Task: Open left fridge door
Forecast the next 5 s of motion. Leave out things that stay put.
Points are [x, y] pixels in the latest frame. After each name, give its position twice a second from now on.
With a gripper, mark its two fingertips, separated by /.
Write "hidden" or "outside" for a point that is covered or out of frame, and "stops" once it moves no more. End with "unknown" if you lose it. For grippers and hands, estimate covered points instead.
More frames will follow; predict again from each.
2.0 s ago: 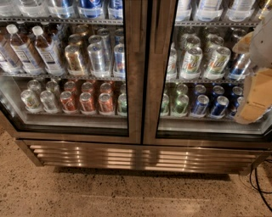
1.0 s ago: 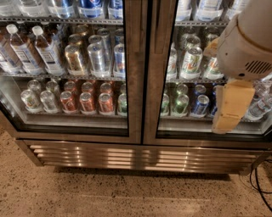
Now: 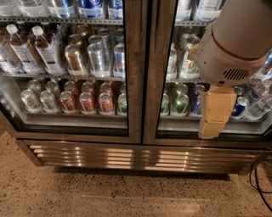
robot gripper: [190, 56]/[205, 136] [182, 69]/[199, 140] [179, 75]/[197, 141] [184, 75]/[205, 140] [186, 76]/[212, 140] [177, 77]/[211, 141] [165, 79]/[202, 144] [156, 81]/[196, 145] [153, 83]/[194, 147] [150, 84]/[193, 148] [147, 85]/[189, 148]

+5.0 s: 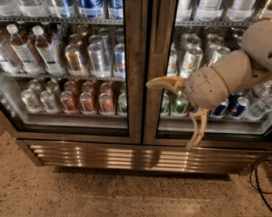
robot gripper: [147, 85]/[189, 148] [148, 83]/[187, 146] [152, 73]/[184, 137] [157, 63]/[181, 127] [161, 58]/[178, 122] [161, 53]/[178, 120] [163, 39]/[179, 111] [159, 39]/[177, 110] [153, 41]/[174, 108] [150, 42]/[174, 109] [145, 41]/[170, 108]

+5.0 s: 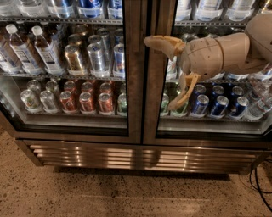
robot gripper: [145, 41]/[170, 108] [137, 41]/[162, 107] [143, 39]/[162, 107] [145, 39]/[162, 107] [144, 34]/[161, 104] [148, 25]/[169, 91] [149, 22]/[170, 85] [147, 22]/[168, 85] [142, 34]/[162, 88] [142, 35]/[160, 88] [147, 35]/[156, 89]

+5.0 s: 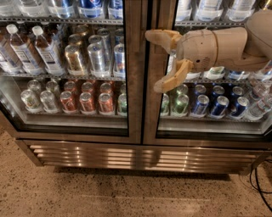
steel-framed glass fridge door: [73, 70] [73, 70] [73, 70] [73, 70] [73, 70] [73, 70] [73, 70] [90, 68] stops
robot gripper: [147, 35]/[156, 89] [151, 22]/[159, 79] [150, 20]/[157, 78] [145, 24]/[153, 81] [141, 29]/[148, 83] [142, 25]/[143, 83] [145, 25]/[142, 83] [174, 19]/[144, 77] [173, 19]/[140, 72] [173, 19]/[137, 56] [173, 19]/[141, 44]

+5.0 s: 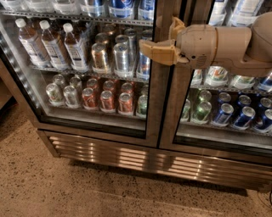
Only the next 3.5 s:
steel-framed glass fridge door: [90, 68] [89, 67] [87, 64] [77, 66] [49, 77] [28, 82] [25, 76] [22, 71]
robot gripper: [173, 19]/[141, 44] [155, 28]/[139, 44] [138, 34]/[136, 46] [138, 35]/[135, 46] [135, 40]/[134, 46] [133, 43]/[133, 46] stops

